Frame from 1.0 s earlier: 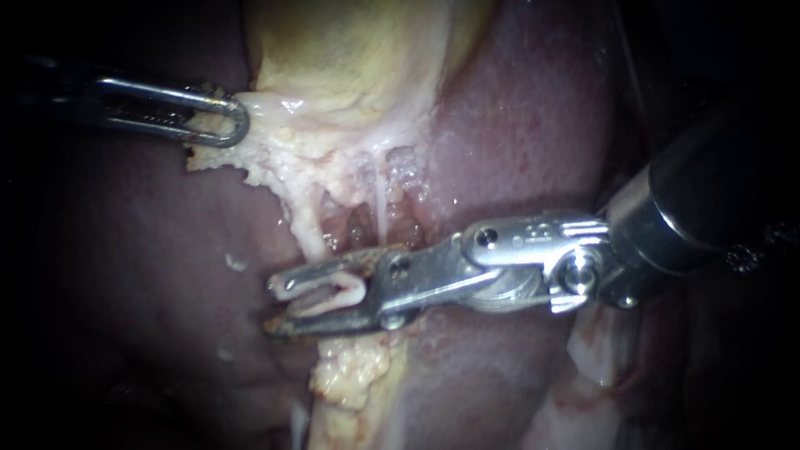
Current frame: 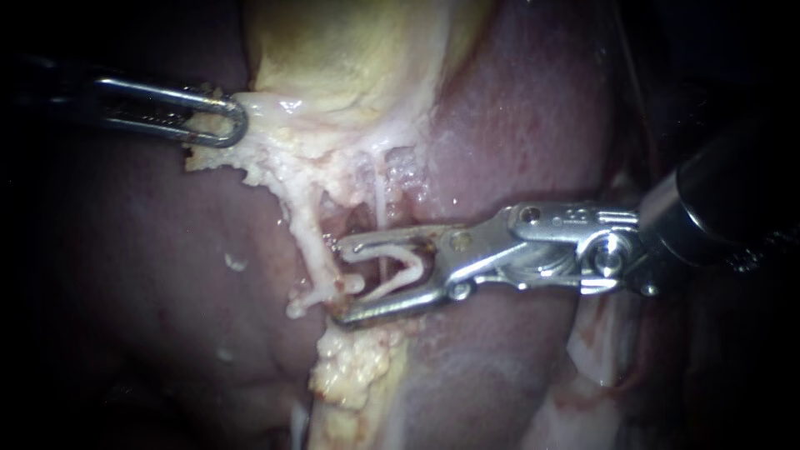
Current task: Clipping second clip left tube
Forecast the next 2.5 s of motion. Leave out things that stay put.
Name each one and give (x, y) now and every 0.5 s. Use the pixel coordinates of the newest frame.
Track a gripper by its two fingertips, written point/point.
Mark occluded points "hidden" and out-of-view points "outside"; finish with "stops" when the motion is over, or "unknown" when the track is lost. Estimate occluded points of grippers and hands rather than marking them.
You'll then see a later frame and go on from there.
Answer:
white surgical clip: (385, 271) (382, 275) (379, 279) (351, 285) (314, 296) (299, 349)
thick pale tissue tube: (310, 250) (310, 250) (310, 250) (308, 250) (301, 252) (289, 286)
right gripper: (339, 245)/(335, 319) (337, 252)/(338, 324) (335, 260)/(342, 330) (304, 265)/(311, 331) (265, 276)/(274, 339) (248, 325)/(255, 395)

